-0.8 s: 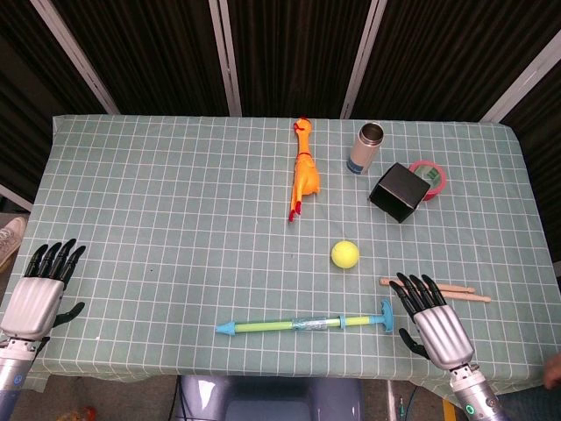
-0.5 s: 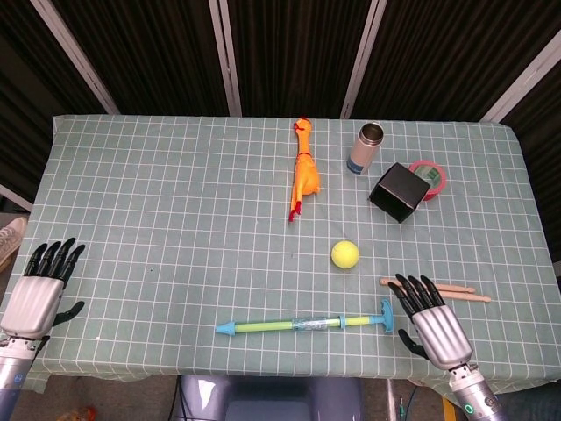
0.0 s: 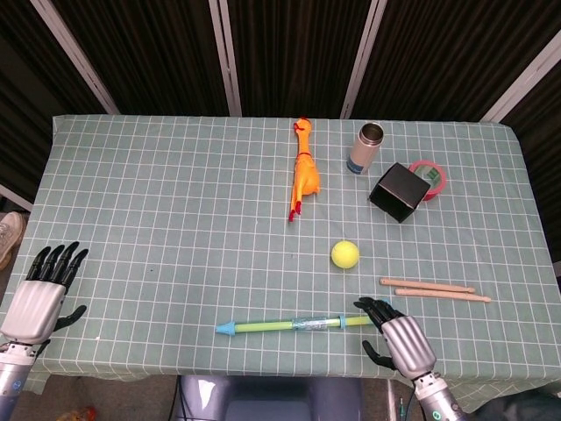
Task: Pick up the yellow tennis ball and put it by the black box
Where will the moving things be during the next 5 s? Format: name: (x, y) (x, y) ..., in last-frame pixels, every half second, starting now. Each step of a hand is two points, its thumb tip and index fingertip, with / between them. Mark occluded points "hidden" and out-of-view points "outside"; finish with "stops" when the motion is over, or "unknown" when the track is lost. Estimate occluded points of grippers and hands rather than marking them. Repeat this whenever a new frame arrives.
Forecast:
yellow tennis ball: (345, 254) (345, 254) (345, 254) (345, 254) (347, 242) (350, 238) (354, 236) (361, 228) (369, 217) (376, 209) (385, 201)
green and blue water squirter: (307, 324) (307, 324) (307, 324) (307, 324) (307, 324) (307, 321) (307, 318) (309, 315) (313, 312) (316, 310) (317, 309)
wooden drumstick: (427, 285) (427, 285) (427, 285) (427, 285) (427, 285) (427, 285) (427, 285) (427, 283) (426, 277) (426, 273) (425, 271)
left robot hand: (85, 306)/(88, 249) (89, 306)/(95, 250) (82, 302)/(83, 245) (77, 299)/(75, 242) (77, 298)/(75, 240) (78, 296)/(76, 239) (78, 294)/(77, 237) (79, 292)/(78, 236) stops
right robot hand: (364, 341)/(354, 303) (338, 331)/(326, 299) (324, 309)/(313, 280) (324, 294)/(315, 267) (337, 283)/(329, 257) (342, 275)/(334, 248) (344, 267)/(337, 239) (350, 256)/(343, 229) (356, 246)/(351, 217) (360, 237)/(357, 207) (364, 230)/(363, 199)

